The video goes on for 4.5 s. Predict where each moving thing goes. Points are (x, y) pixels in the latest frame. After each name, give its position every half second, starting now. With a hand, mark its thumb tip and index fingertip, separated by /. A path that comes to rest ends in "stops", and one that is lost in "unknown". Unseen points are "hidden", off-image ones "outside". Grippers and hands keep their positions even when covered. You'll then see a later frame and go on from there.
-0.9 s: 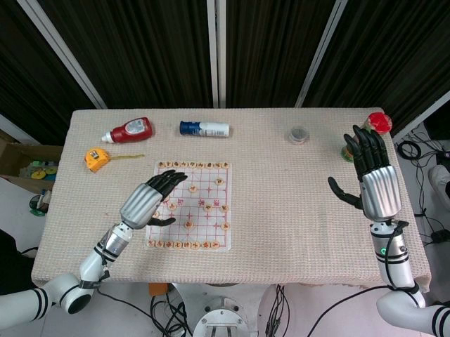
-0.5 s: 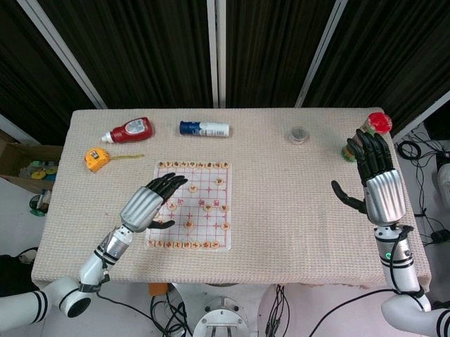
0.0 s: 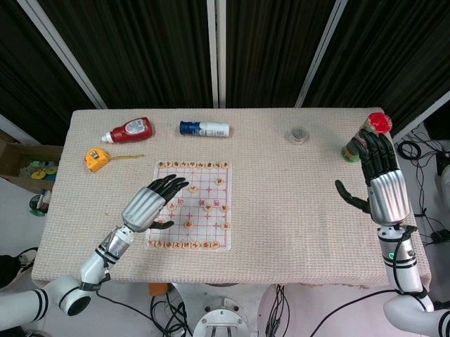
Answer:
round wooden chess piece: (172, 206) (172, 206) (172, 206) (172, 206) (172, 206) (172, 206) (174, 202) (171, 197) stops
left robot hand: (174, 223)/(188, 183) (156, 216)/(169, 194) (163, 215)/(175, 195) (167, 211)/(175, 198) (168, 210)/(175, 200) (169, 210)/(175, 201) (171, 205)/(176, 196) (169, 200)/(173, 192) (169, 200)/(178, 185) (170, 204)/(184, 183)
right robot hand: (337, 181)/(353, 139) (337, 182)/(354, 140) (343, 181)/(362, 139) (347, 182)/(366, 140) (350, 181)/(370, 140) (351, 181)/(371, 140) (353, 181)/(374, 140) (354, 181)/(376, 140) (356, 181)/(378, 140) (360, 183)/(382, 143)

